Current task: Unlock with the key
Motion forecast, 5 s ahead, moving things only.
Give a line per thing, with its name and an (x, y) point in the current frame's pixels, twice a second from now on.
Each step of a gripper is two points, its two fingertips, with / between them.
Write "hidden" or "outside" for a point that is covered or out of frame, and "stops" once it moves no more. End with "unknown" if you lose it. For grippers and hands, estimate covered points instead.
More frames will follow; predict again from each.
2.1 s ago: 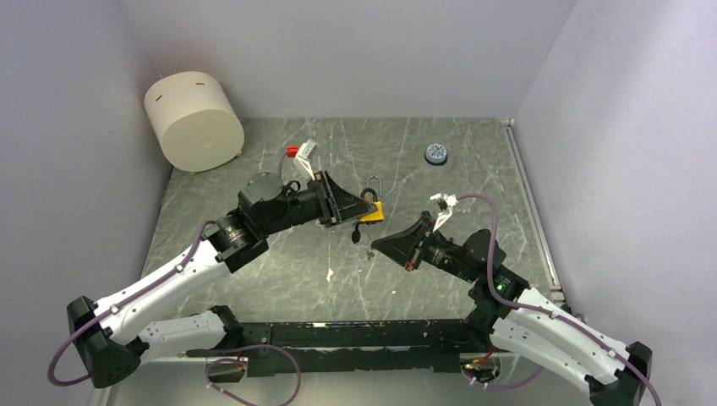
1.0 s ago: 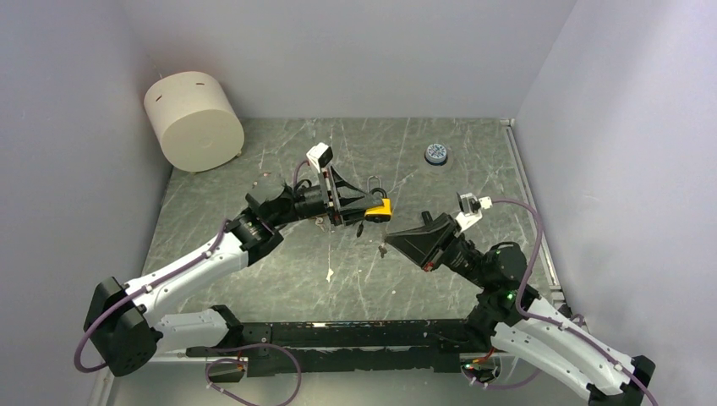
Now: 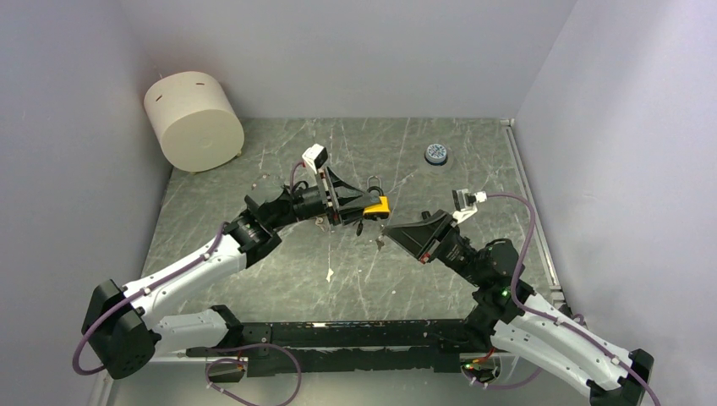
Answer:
yellow padlock: (376, 204) (371, 200) (362, 192) (358, 190) (358, 191) (364, 203) (365, 205) (363, 203) (355, 195) (349, 189) (348, 195)
key set with black head: (381, 237) (379, 232) (371, 220) (365, 213) (363, 210) (372, 223) (369, 230) (365, 226) (360, 218) (355, 214) (355, 222)
robot's left gripper: (380, 204)/(379, 199) (376, 201)/(376, 197) (364, 192)/(363, 188) (359, 189)/(359, 185) (360, 190)/(360, 186) (366, 202)/(366, 199) (367, 203)/(367, 200) (366, 202)/(366, 199) (360, 193)/(360, 190) (354, 186)/(351, 184) (352, 181)/(349, 180)
robot's right gripper: (383, 226)/(383, 226) (382, 221)/(381, 221) (372, 210)/(372, 211) (368, 203)/(368, 203) (367, 200)/(367, 201) (376, 219)/(377, 221) (369, 223)/(370, 223) (367, 221)/(367, 221) (361, 210)/(361, 210) (355, 205)/(355, 205) (351, 201)/(351, 201)

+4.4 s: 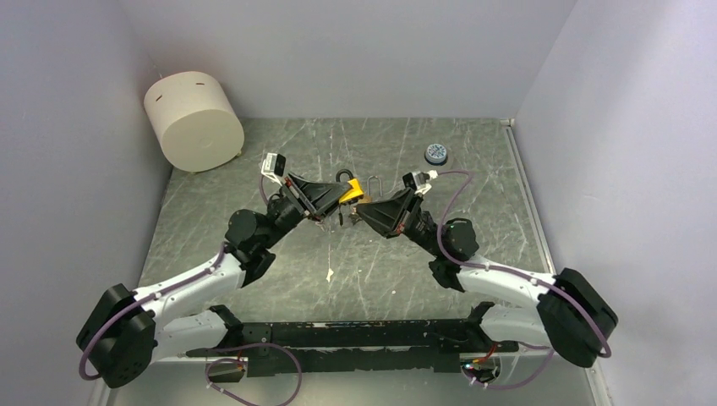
yellow padlock: (350, 188) (348, 194) (346, 200) (354, 228) (356, 250) (355, 259) (356, 262) (356, 257) (356, 252) (356, 251) (381, 254)
key set with black head: (355, 213) (355, 221) (354, 229) (346, 255) (347, 270) (346, 279) (348, 285) (347, 273) (345, 268) (350, 270) (379, 271)
robot's left gripper: (353, 187)/(351, 185) (353, 182)/(350, 181) (350, 196)/(348, 197) (356, 224)/(357, 230) (359, 248)/(358, 254) (359, 257)/(357, 263) (361, 258)/(359, 264) (360, 247)/(357, 272) (345, 235)/(348, 243) (347, 236)/(351, 240) (307, 240)/(317, 240)
robot's right gripper: (355, 205)/(355, 205) (352, 202)/(351, 202) (373, 212)/(362, 222) (390, 214)/(385, 212) (374, 224)/(379, 209) (375, 258)/(371, 236) (356, 247)/(356, 245) (359, 242)/(359, 241) (356, 234)/(357, 233) (355, 233)/(355, 232) (383, 238)/(384, 238)

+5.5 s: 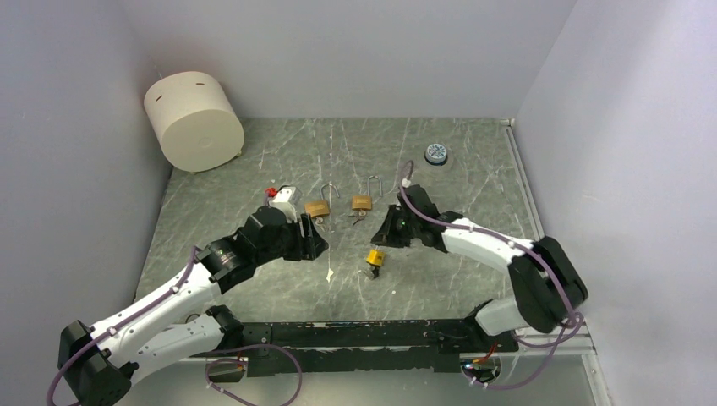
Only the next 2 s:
yellow padlock: (375, 257) (354, 248) stops
key set with black head: (372, 273) (354, 264) stops
robot's left gripper: (309, 243)/(326, 244) (308, 243)/(329, 245) (301, 239)/(329, 241) (273, 232)/(304, 232) (204, 226)/(240, 222)
robot's right gripper: (374, 242)/(375, 242) (346, 233)/(347, 233) (341, 230)/(356, 230) (395, 198)/(426, 202) (493, 206)/(528, 225)

